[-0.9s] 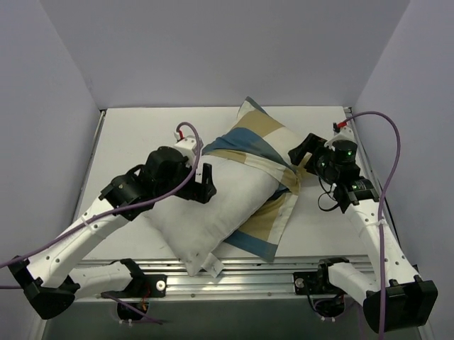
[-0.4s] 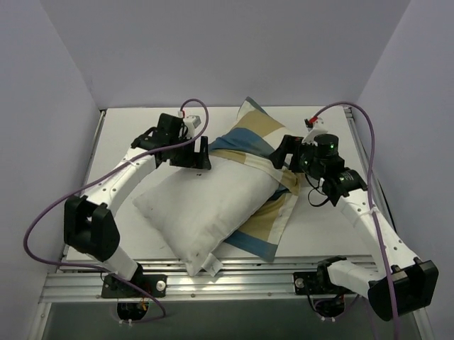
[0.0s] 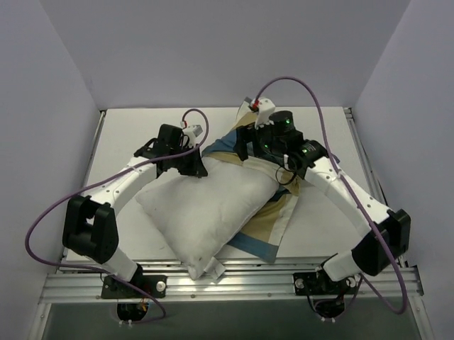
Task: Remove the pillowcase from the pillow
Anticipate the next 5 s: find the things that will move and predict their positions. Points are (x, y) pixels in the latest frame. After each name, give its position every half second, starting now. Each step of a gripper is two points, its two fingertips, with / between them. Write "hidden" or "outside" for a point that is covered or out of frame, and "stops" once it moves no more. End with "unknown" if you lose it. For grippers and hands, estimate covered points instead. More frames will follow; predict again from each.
white pillow: (214, 194) (213, 199) (208, 198) (203, 191) (195, 194) (193, 195) (193, 193) (195, 191) (198, 190) (173, 203) (156, 180)
blue, tan and white striped pillowcase: (262, 174) (266, 179) (264, 183) (266, 173) (261, 181) (259, 184) (257, 179) (256, 169) (263, 161) (316, 153) (320, 133)
robot's left gripper: (207, 174)/(207, 174) (204, 176)/(204, 176) (191, 172)/(191, 172) (180, 177)/(180, 177) (186, 159)/(210, 164) (224, 194)/(241, 214) (232, 195)/(233, 196) (228, 192)/(228, 192) (197, 176)/(198, 176) (162, 184)/(162, 184) (156, 148)/(157, 148)
robot's right gripper: (234, 148)/(253, 140) (225, 155)/(232, 150) (269, 134)/(269, 134) (285, 135)/(285, 135) (273, 138)/(292, 142) (271, 185)/(290, 187) (257, 209)/(274, 210) (255, 197)/(256, 198) (294, 140)/(294, 140) (343, 109)/(343, 109) (329, 91)/(329, 91)

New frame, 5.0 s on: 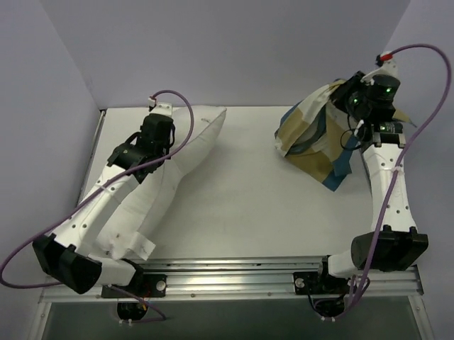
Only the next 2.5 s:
white pillow: (156, 180) (172, 172) (171, 181) stops
blue, tan and white striped pillowcase: (321, 133) (275, 161) (274, 177) stops
robot's left gripper: (156, 148)/(157, 148) (173, 136)/(189, 136) (134, 151)/(162, 147) (100, 167)/(131, 162) (60, 201)/(92, 191) (56, 210)/(87, 198)
robot's right gripper: (329, 91)/(329, 91) (252, 181)/(253, 181) (250, 184)/(271, 182) (320, 149)/(352, 155) (386, 179)/(418, 194) (383, 182)/(415, 196)

